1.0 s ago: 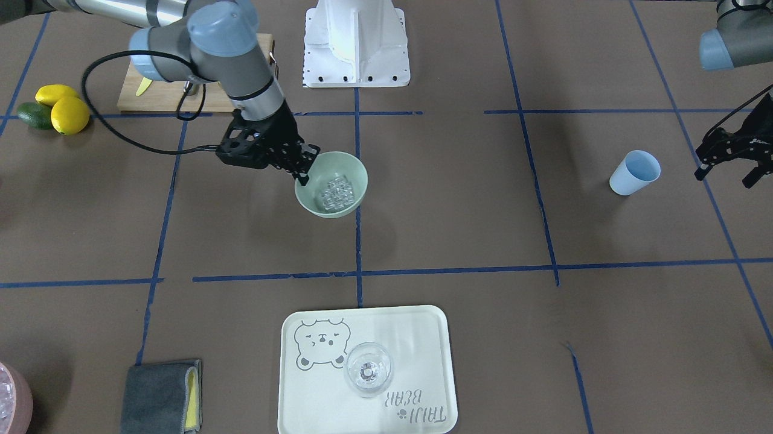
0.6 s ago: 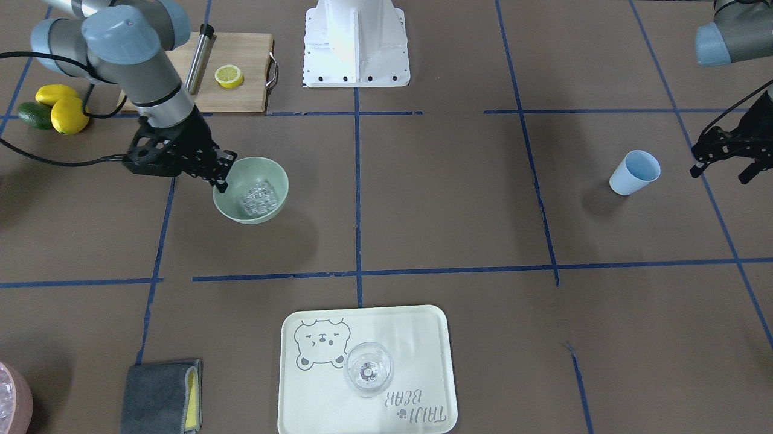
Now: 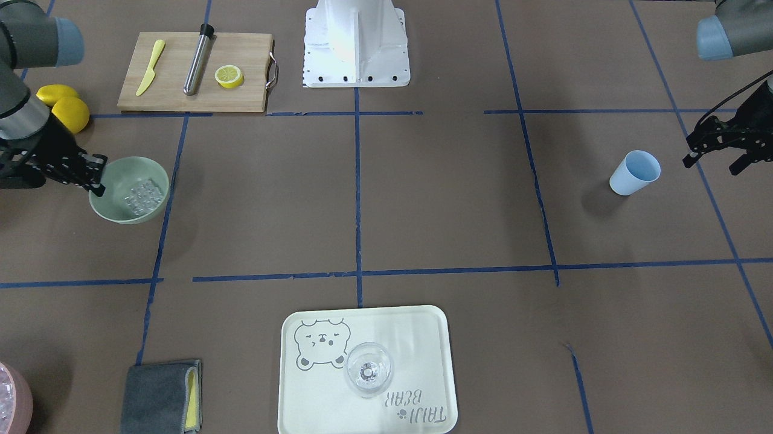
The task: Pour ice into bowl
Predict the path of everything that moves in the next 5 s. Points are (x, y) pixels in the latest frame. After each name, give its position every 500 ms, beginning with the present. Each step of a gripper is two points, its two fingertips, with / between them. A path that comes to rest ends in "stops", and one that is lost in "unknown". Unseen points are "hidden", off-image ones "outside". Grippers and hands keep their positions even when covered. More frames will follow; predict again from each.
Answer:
green bowl with ice: (129, 190) (86, 194) (83, 197) stops
robot's left gripper: (731, 172)/(688, 165) (730, 171)/(687, 164) (730, 170)/(687, 162) (730, 170)/(687, 162) (730, 165)/(688, 156) (759, 158)/(716, 147) outside/(749, 146) outside/(757, 145) outside/(757, 141) outside/(757, 143) outside/(758, 147)
robot's right gripper: (104, 194)/(102, 194) (50, 198)/(48, 198) (50, 205)/(48, 205) (60, 202)/(39, 204) (14, 197)/outside outside outside outside outside outside outside

